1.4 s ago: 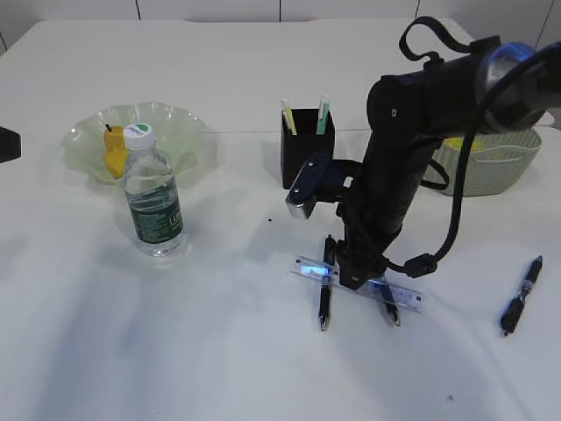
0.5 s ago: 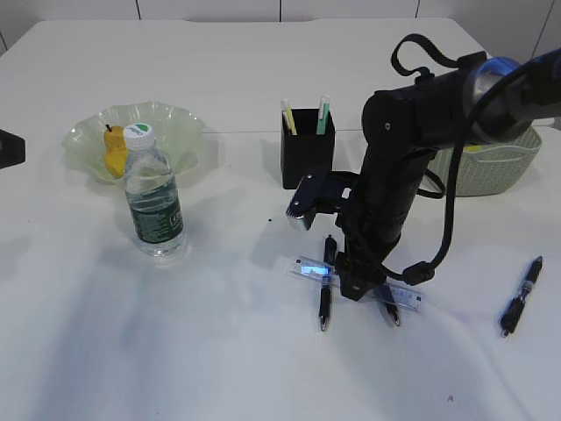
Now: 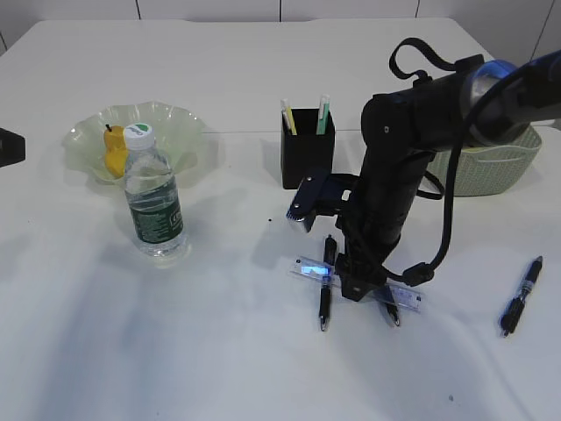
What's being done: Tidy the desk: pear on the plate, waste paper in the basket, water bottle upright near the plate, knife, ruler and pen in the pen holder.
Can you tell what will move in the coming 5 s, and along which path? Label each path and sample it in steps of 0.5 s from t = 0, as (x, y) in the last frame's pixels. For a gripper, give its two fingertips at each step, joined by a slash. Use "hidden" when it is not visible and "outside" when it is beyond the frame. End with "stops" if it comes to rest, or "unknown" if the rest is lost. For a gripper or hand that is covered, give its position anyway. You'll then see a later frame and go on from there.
clear plastic ruler: (357, 283) (357, 283) (357, 283) (357, 283) (360, 279) (360, 275) (357, 268) (355, 261) (350, 255) (345, 242) (341, 221)
robot's left gripper: outside/(18, 147) outside/(19, 145) outside/(19, 144) outside/(19, 143) outside/(19, 143) outside/(19, 141) outside/(19, 138) outside/(19, 137) outside/(19, 134) stops
robot's right gripper: (351, 297)/(358, 262) (349, 296)/(356, 261) (350, 300)/(357, 265) (350, 298)/(356, 266) (351, 294)/(356, 269) (352, 291)/(356, 272) (353, 291)/(356, 271) (347, 277)/(351, 257) (342, 274)/(347, 255) (336, 253)/(342, 235) (331, 234)/(339, 215)

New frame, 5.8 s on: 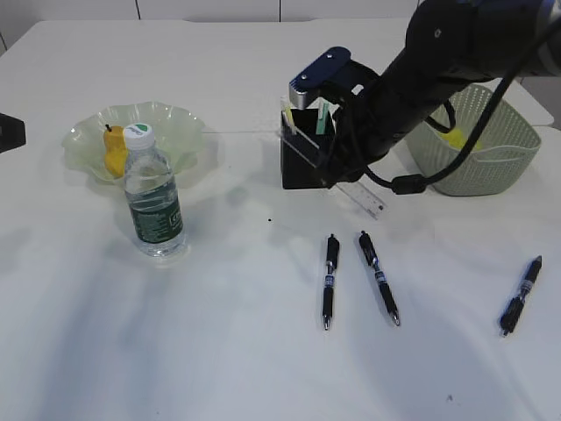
clear plastic ruler: (332, 173) (321, 115) (331, 70) (324, 56) (314, 71) (311, 88) (306, 112) (302, 130) stops
robot's right gripper: (320, 183)/(332, 168) (308, 126)/(323, 112) (319, 41)/(340, 31) (307, 61)/(327, 57) (297, 69)/(317, 66) (296, 91)/(315, 88) (295, 97)/(315, 94) (294, 98)/(315, 94) (294, 69)/(317, 64) (325, 80)/(350, 71) (368, 117)/(395, 108)

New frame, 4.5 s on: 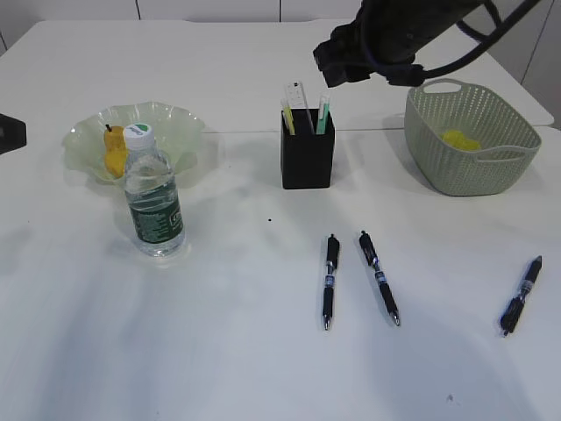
robot's left gripper: outside/(20, 132) outside/(20, 140) outside/(19, 151) stops
robot's right gripper: (327, 80)/(352, 71) (368, 118)/(396, 109) (370, 120)/(397, 112) (374, 129)/(402, 120) (375, 131)/(403, 122) (377, 159)/(406, 153) (373, 228)/(400, 221) (362, 254)/(389, 247) (357, 261)/(385, 255) (357, 266)/(382, 261) (363, 266)/(373, 264)

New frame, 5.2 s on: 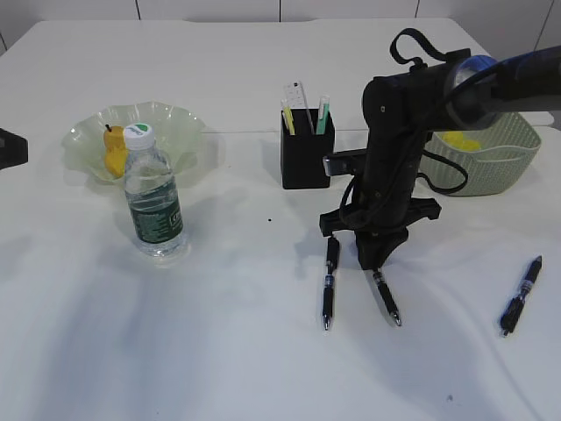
black pen: (380, 280) (382, 258) (374, 208) (337, 109) (322, 77) (314, 64) (316, 84) (316, 100) (316, 115) (315, 126) (314, 137)
robot's right gripper: (365, 266)/(372, 264) (364, 243)/(372, 242) (357, 184)/(365, 183) (326, 87)/(333, 86) (305, 31)/(313, 31) (311, 50)/(318, 50) (307, 84)/(313, 84) (307, 90)/(313, 89) (309, 103)/(315, 102) (306, 106)/(319, 106) (308, 91)/(324, 91)

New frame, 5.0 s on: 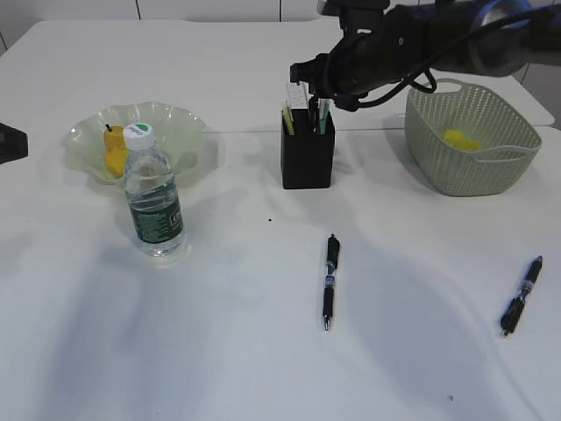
robot's left gripper: outside/(22, 144) outside/(22, 144) outside/(22, 144) outside/(22, 145) outside/(22, 145) outside/(22, 144) outside/(22, 144) outside/(22, 144) outside/(22, 141) outside/(22, 139) outside/(21, 132)
robot's right gripper: (309, 88)/(326, 88) (330, 114)/(357, 116) (312, 165)/(348, 167) (310, 219)/(345, 220) (311, 235)/(345, 239) (311, 243)/(345, 247) (315, 238)/(349, 244) (315, 243)/(349, 249) (316, 240)/(349, 245) (315, 244)/(348, 249) (321, 249)/(346, 253)

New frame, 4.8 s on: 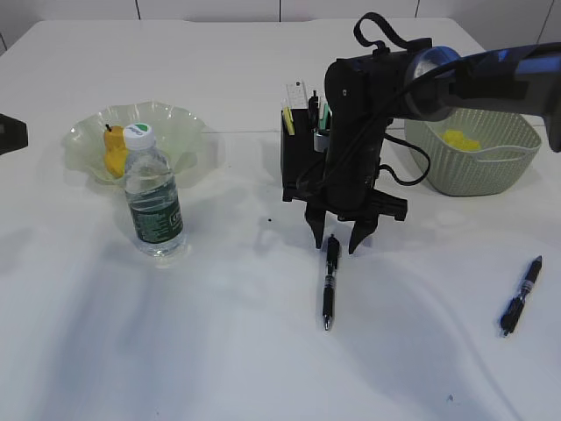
black pen: (330, 282) (330, 282) (337, 283) (339, 283) (339, 283) (339, 283) (339, 283) (339, 283) (340, 283) (341, 278) (347, 256)
robot's right gripper: (318, 244)/(347, 249) (325, 250)/(343, 253) (331, 251)/(337, 252) (334, 250)/(335, 250) (332, 242)/(337, 242) (323, 241)/(347, 243) (326, 246)/(348, 248) (326, 257)/(347, 258) (334, 258)/(343, 258) (336, 257)/(344, 257) (338, 229)/(346, 229)

